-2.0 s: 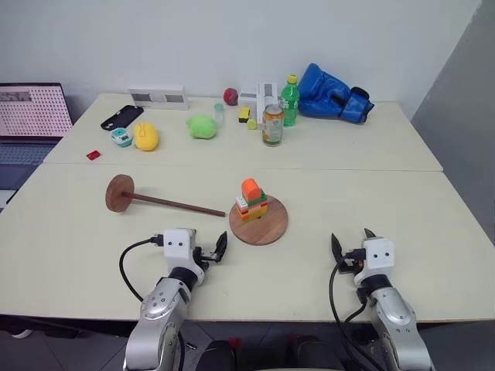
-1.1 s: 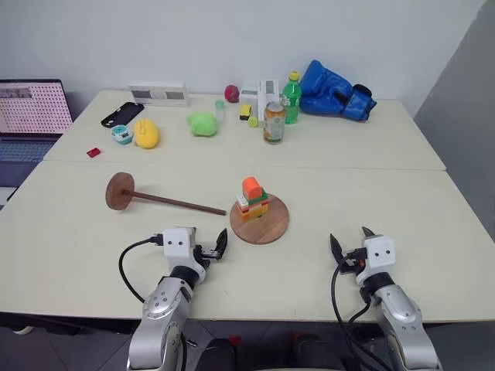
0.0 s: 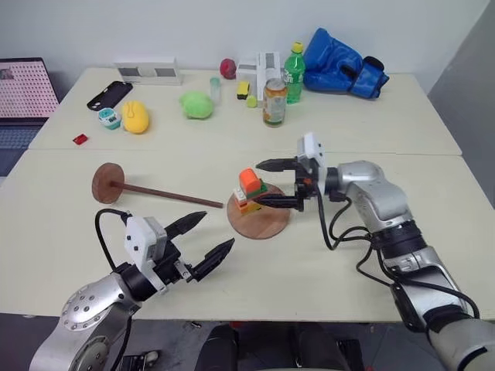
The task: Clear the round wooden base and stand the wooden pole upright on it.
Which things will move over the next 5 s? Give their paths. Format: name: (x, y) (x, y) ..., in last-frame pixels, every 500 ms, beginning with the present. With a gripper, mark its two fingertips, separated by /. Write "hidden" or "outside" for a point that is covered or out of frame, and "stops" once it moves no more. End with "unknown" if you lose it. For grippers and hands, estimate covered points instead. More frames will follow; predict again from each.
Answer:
colorful toy block stack: (251, 192) (251, 192) (252, 192) (272, 178) (336, 134) (350, 145) (354, 149) (357, 151) (361, 152) stops
wooden pole with disc top: (142, 189) (142, 189) (142, 189) (141, 190) (136, 192) (138, 191) (138, 191) (143, 189) (148, 187) (152, 179) (160, 163)
left gripper: (207, 212)/(235, 238) (206, 213)/(235, 240) (209, 211)/(239, 239) (220, 202)/(250, 231) (247, 175)/(275, 202) (253, 179)/(281, 205) (249, 185)/(276, 209) (147, 178)/(171, 168) (150, 166)/(149, 173) (157, 176)/(157, 182) (153, 173)/(153, 180)
right gripper: (252, 199)/(255, 165) (241, 196)/(245, 163) (243, 193)/(249, 166) (262, 173)/(271, 153) (326, 124)/(346, 113) (340, 134)/(360, 121) (340, 131)/(367, 119) (298, 155)/(318, 125) (268, 218)/(279, 182) (271, 218)/(283, 183) (271, 214)/(285, 180)

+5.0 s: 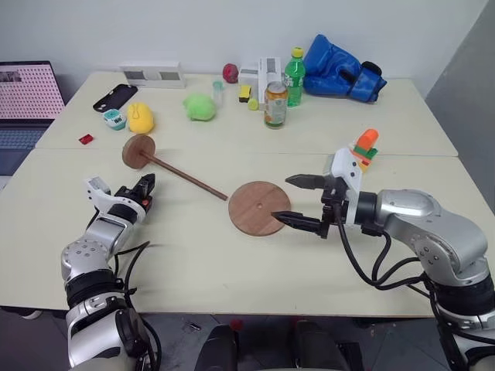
wooden pole with disc top: (160, 163) (167, 154) (166, 152) (166, 152) (165, 152) (166, 145) (186, 134) (214, 128) (243, 122) (252, 121) (242, 137)
left gripper: (153, 173)/(153, 180) (160, 172)/(158, 181) (192, 161)/(186, 176) (200, 151)/(189, 169) (193, 164)/(191, 169) (193, 160)/(192, 165) (208, 156)/(208, 161) (230, 156)/(233, 160) (252, 156)/(258, 158) (258, 157)/(263, 160) (254, 169)/(258, 173)
right gripper: (271, 214)/(285, 180) (274, 216)/(289, 182) (274, 211)/(291, 178) (277, 209)/(295, 175) (280, 212)/(297, 180) (280, 211)/(297, 179) (275, 218)/(292, 187) (269, 226)/(286, 196) (262, 235)/(280, 206) (265, 236)/(283, 207) (269, 234)/(286, 206)

